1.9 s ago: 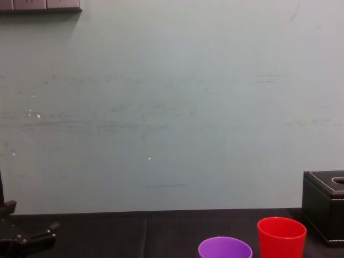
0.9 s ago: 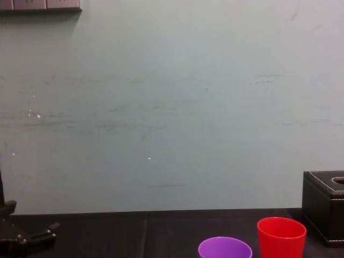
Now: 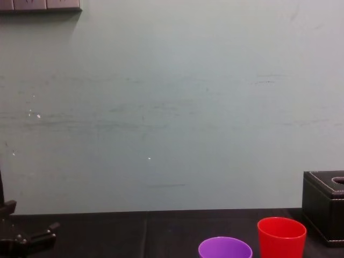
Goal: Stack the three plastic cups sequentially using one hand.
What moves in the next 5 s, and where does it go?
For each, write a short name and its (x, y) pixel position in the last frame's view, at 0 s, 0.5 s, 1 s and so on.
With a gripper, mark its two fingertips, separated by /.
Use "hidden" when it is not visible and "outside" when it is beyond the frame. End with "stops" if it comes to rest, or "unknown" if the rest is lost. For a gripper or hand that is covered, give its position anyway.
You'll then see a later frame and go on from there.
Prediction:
blue plastic cup: hidden hidden hidden (311, 203) (297, 181) (287, 187) (285, 195) (285, 200) (281, 209) (281, 216) (282, 219)
right gripper: outside outside outside (282, 185)/(321, 175) (269, 163)/(306, 154) (261, 169)/(295, 160) (259, 178)/(293, 168) (259, 184)/(293, 173) (256, 193)/(289, 182) (255, 201)/(289, 190) (256, 205)/(290, 193)

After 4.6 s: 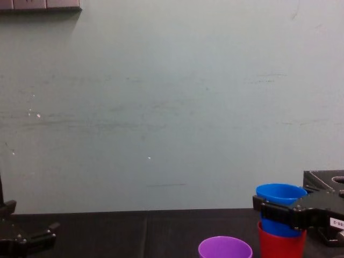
blue plastic cup: (281, 218) (282, 220) (282, 232) (282, 242) stops
right gripper: (255, 203)/(289, 191) (256, 205)/(290, 193) (254, 206)/(290, 192) (254, 207)/(291, 191) (258, 208)/(296, 189) outside outside outside outside (198, 257)/(236, 241) (198, 257)/(237, 242)

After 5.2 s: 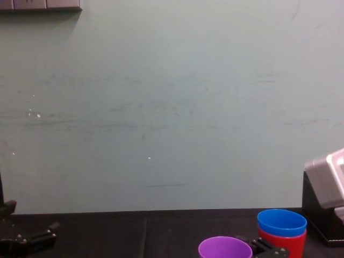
purple plastic cup: (225, 254) (227, 253) (232, 233) (257, 175) (279, 170) (289, 185) (287, 194) (284, 205) (282, 211) (283, 216) (284, 221)
right gripper: (199, 257)/(238, 242) (199, 257)/(235, 247) (205, 227)/(242, 211) (230, 160)/(266, 149) (254, 155)/(288, 145) (263, 171)/(297, 161) (261, 181)/(295, 170) (259, 192)/(293, 181) (256, 199)/(290, 187) (257, 204)/(291, 192) (258, 207)/(293, 194)

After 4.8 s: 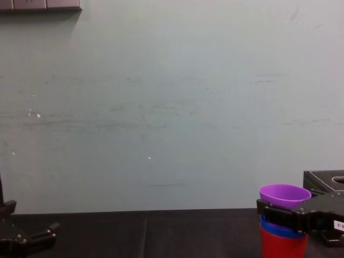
purple plastic cup: (285, 218) (284, 226) (282, 234) stops
right gripper: (259, 206)/(293, 194) (258, 208)/(294, 194) (256, 209)/(294, 194) (264, 201)/(304, 186) (299, 239)/(339, 218) outside outside (341, 249)/(343, 230) stops

